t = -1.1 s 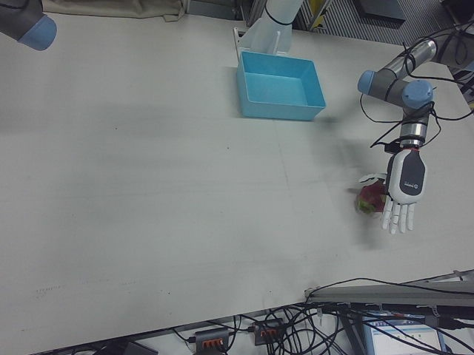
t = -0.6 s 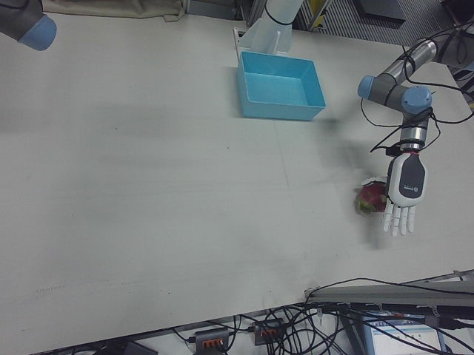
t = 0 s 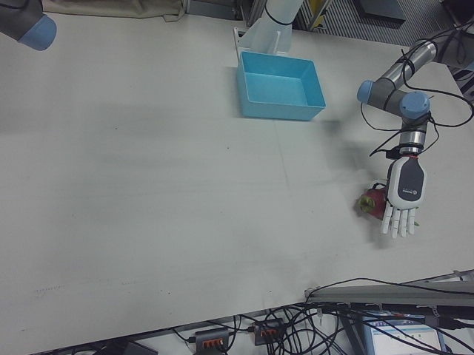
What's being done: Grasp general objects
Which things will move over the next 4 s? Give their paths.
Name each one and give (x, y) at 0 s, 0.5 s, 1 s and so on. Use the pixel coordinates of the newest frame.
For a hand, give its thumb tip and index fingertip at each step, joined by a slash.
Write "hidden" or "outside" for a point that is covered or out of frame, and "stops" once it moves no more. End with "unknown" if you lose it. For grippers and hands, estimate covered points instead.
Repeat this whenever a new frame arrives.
red dragon fruit with green leaves: (381, 206) (380, 199) (378, 193) (370, 180) (341, 139) (313, 99) (297, 72) (292, 71) (296, 73)
white five-fingered robot hand: (369, 192)/(384, 233) (368, 185)/(381, 222) (367, 179)/(378, 211) (361, 165)/(369, 193) (337, 123)/(334, 149) (314, 83)/(302, 106) (300, 58)/(285, 73) (295, 58)/(279, 71) (297, 59)/(278, 73)

